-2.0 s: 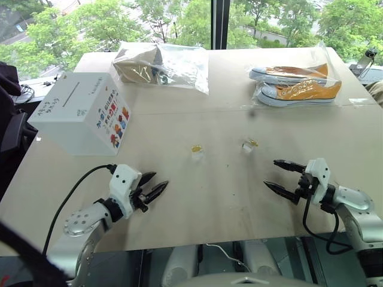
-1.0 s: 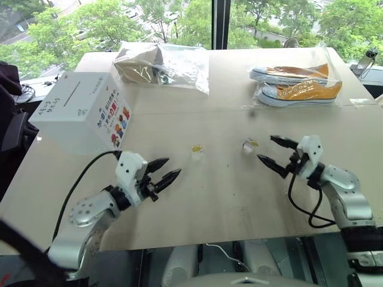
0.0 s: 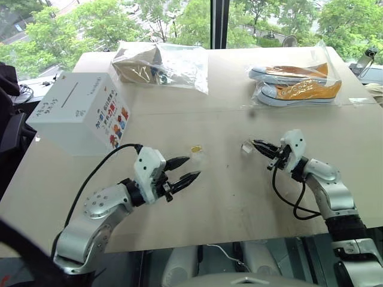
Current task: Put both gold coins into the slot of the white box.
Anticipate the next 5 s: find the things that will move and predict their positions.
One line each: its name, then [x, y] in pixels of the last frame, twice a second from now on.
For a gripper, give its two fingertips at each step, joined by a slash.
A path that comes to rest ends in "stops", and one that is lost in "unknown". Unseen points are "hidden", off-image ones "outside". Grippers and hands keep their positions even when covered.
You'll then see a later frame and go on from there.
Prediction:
gold coin: [253, 142] [225, 125] [217, 125] [214, 131] [214, 130] [202, 118] [109, 62] [73, 78] [51, 88] [44, 94] [51, 97]
left gripper: [190, 157]/[201, 172] [200, 134]/[210, 143] [205, 128]/[212, 134] [212, 131]/[214, 133] [212, 130]/[214, 132] [199, 117]/[200, 118] [108, 61]/[111, 63] [74, 76]/[76, 78] [51, 86]/[54, 88] [44, 92]/[47, 94] [51, 95]/[53, 97]
right gripper: [253, 140]/[251, 142] [227, 120]/[225, 122] [219, 118]/[218, 121] [216, 124]/[215, 127] [217, 124]/[215, 127] [219, 120]/[217, 125] [220, 93]/[211, 118] [215, 81]/[207, 108] [218, 96]/[212, 118] [223, 81]/[213, 102] [223, 81]/[213, 102]

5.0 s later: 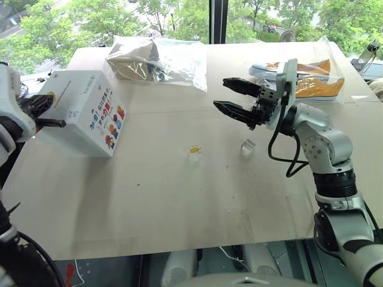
gold coin: [196, 149] [194, 149] [193, 149] [191, 149] [190, 149] [186, 149] [186, 149] [186, 149] hidden [174, 129] [172, 125]
left gripper: [51, 95]/[53, 97] [78, 85]/[86, 92] [104, 76]/[119, 87] [145, 156]/[154, 164] [148, 160]/[158, 167] [146, 160]/[156, 167] [143, 159]/[153, 166] [141, 160]/[151, 166] [141, 159]/[151, 165] [145, 142]/[154, 146] [149, 126]/[156, 128]
right gripper: [223, 81]/[213, 102] [220, 95]/[211, 116] [218, 109]/[209, 130] [194, 133]/[186, 154] [189, 143]/[188, 152] [186, 146]/[185, 151] [184, 138]/[178, 153] [182, 143]/[178, 151] [181, 144]/[180, 148] [175, 131]/[174, 133] [170, 119]/[169, 121]

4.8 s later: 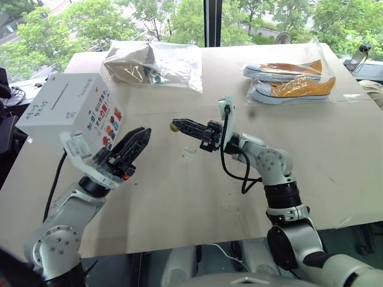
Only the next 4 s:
gold coin: [175, 126] [167, 124] [160, 122] [150, 116] [107, 102] [54, 87] [52, 94] hidden hidden
left gripper: [144, 127]/[151, 129] [157, 125]/[163, 126] [159, 121]/[161, 122] [148, 115]/[150, 116] [106, 100]/[108, 102] [55, 85]/[57, 87] [53, 92]/[55, 94] [52, 98]/[53, 100] [48, 97]/[56, 100]
right gripper: [173, 120]/[172, 122] [166, 117]/[165, 120] [168, 114]/[165, 119] [179, 110]/[171, 119] [188, 96]/[179, 116] [195, 81]/[185, 111] [197, 84]/[185, 111] stops

